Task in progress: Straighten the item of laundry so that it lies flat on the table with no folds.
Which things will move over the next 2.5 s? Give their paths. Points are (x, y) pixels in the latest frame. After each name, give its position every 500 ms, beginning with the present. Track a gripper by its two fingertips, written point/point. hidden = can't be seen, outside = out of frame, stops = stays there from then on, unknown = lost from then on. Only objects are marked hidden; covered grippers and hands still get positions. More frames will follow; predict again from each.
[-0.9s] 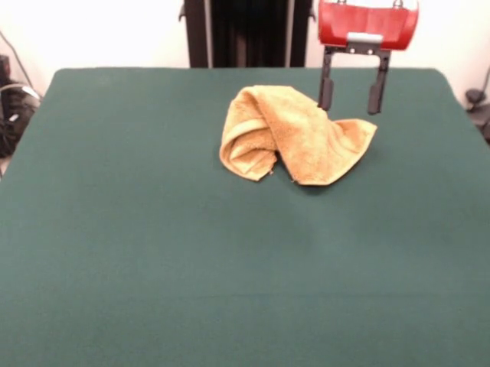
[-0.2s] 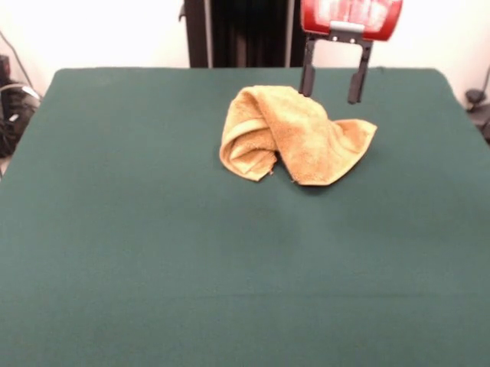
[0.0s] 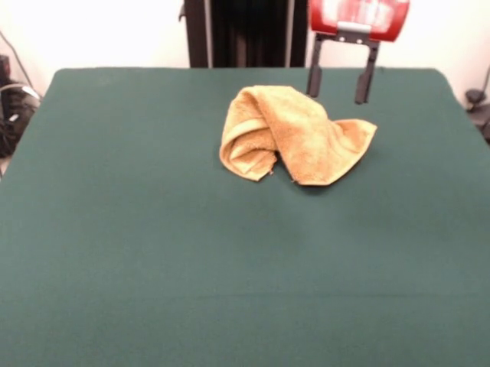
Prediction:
gripper: (355, 101)/(319, 96) (427, 114)/(392, 110) (403, 143)/(372, 137) (356, 164)/(329, 156) (358, 165)/(332, 158) (393, 149)/(364, 144)

